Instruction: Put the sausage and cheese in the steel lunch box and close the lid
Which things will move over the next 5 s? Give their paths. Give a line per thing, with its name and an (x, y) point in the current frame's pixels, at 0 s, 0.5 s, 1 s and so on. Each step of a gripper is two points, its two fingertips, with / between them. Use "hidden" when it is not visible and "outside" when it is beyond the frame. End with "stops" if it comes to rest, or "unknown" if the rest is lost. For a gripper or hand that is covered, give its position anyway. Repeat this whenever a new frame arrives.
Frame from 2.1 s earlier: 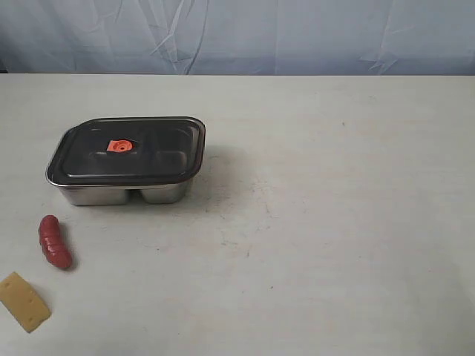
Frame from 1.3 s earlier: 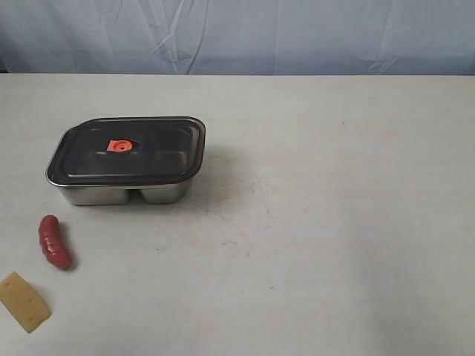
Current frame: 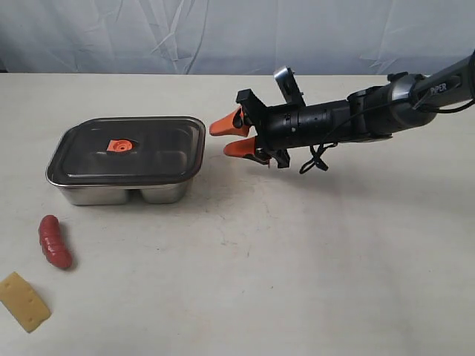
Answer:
dark translucent lid with orange seal: (128, 151) (128, 151) (128, 150) (129, 148) (134, 136) (202, 82) (237, 151) (250, 198) (244, 221) stops
robot's right gripper: (209, 130)/(225, 150) (188, 144)/(205, 164) (181, 148)/(199, 168) (187, 154)/(193, 161) (187, 130)/(192, 137) (247, 72)/(255, 73) (290, 139)/(294, 128) (237, 270)/(241, 243) (128, 260)/(157, 228) (33, 221)/(71, 201) (26, 242)/(60, 222)

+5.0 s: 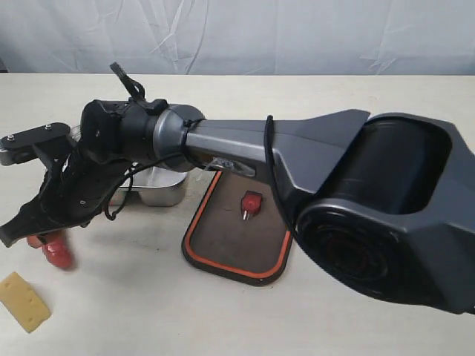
red sausage: (54, 242) (54, 242) (57, 244) (63, 226) (79, 169) (113, 145) (83, 165) (86, 167) hidden hidden hidden
robot's right gripper: (26, 242)/(60, 222) (23, 253)/(56, 233) (37, 261)/(56, 243) (36, 261)/(55, 241) (65, 175)/(84, 159) (91, 152)/(115, 134) (97, 182)/(121, 158) (5, 271)/(33, 237) outside/(13, 272) (113, 162)/(114, 161) (162, 36)/(163, 35)

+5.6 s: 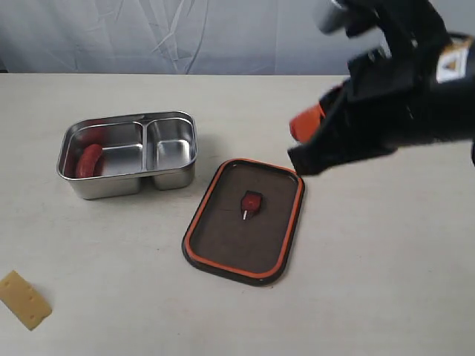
robot's left gripper: outside outside outside outside outside outside (9, 241)/(18, 270) outside (15, 271)/outside (35, 267)/outside (40, 275)/(2, 314)
robot's right gripper: (296, 126)/(296, 126) (337, 209)/(337, 209) (337, 203)/(337, 203) (337, 204)/(337, 203) (336, 203)/(336, 203) (336, 201)/(336, 200) (337, 209)/(337, 209) (338, 215)/(338, 215) stops

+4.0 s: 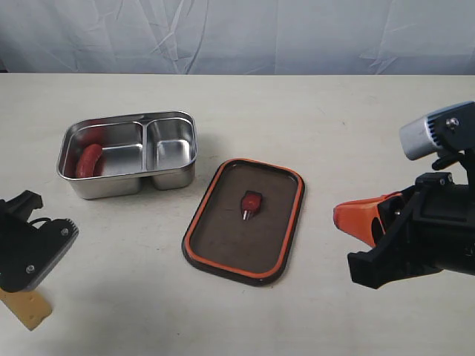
yellow cheese wedge: (25, 300) (27, 298) (30, 297) (31, 296) (79, 216) (132, 144) (167, 123) (172, 153) stops
robot's left gripper: (15, 271)/outside (35, 267)/outside (40, 275)/(2, 314) (37, 280)/(12, 306) (67, 218)/(56, 250) (128, 100)/(145, 123) (163, 113)/(180, 128) (163, 118)/(188, 140) (160, 94)/(161, 95) (129, 177)/(129, 177) (127, 168)/(127, 168)
robot's right gripper: (338, 217)/(338, 217) (338, 217)/(338, 217) (338, 217)/(338, 217) (338, 217)/(338, 217) (338, 218)/(338, 218) (338, 218)/(338, 218) (337, 219)/(337, 218) (337, 223)/(337, 223) (355, 190)/(355, 190) (327, 196)/(359, 200) (293, 199)/(323, 204)

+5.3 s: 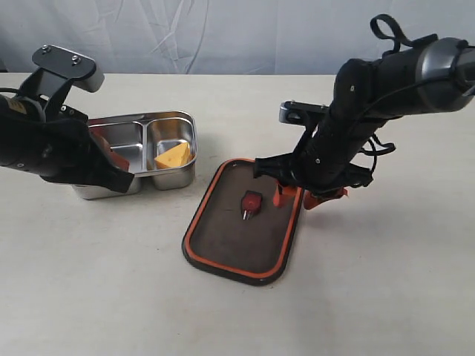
dark translucent lid with orange seal: (244, 221) (249, 223) (263, 237) (271, 213) (251, 179) (209, 149) (163, 120) (117, 90) (119, 100) (122, 110) (121, 125)
robot's left gripper: (125, 168)/(126, 168) (125, 168)/(126, 168) (126, 168)/(126, 168) (135, 175)/(160, 179) (159, 142)/(189, 134) (154, 126)/(183, 118) (161, 122)/(170, 120) (118, 60)/(128, 65) (110, 67)/(115, 79) (135, 96)/(137, 107) (141, 112)/(143, 122)
robot's right gripper: (275, 203)/(305, 205) (285, 218)/(310, 219) (302, 226)/(311, 226) (311, 198)/(320, 197) (299, 161)/(309, 161) (263, 158)/(272, 158) (232, 149)/(241, 150) (262, 131)/(290, 124) (308, 80)/(340, 72) (311, 83)/(343, 74) (311, 83)/(343, 74)

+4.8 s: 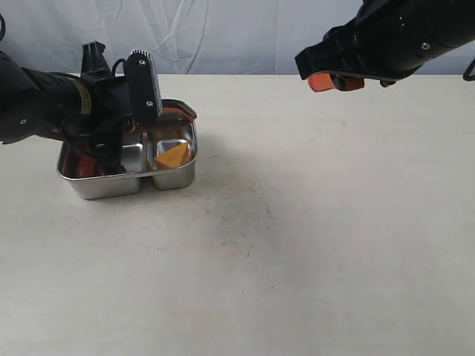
dark translucent lid with orange seal: (121, 122) (121, 131) (120, 140) (118, 150) (117, 151) (116, 153) (115, 155) (114, 157) (113, 158) (111, 161) (110, 164)
robot's left gripper: (141, 110)/(143, 120) (145, 125)/(146, 135) (144, 140)/(144, 150) (146, 149)/(148, 176) (147, 151)/(150, 178) (147, 155)/(152, 181) (145, 160)/(150, 187) (144, 168)/(149, 196) (143, 171)/(147, 199) (139, 172)/(142, 201) (135, 179)/(138, 209)

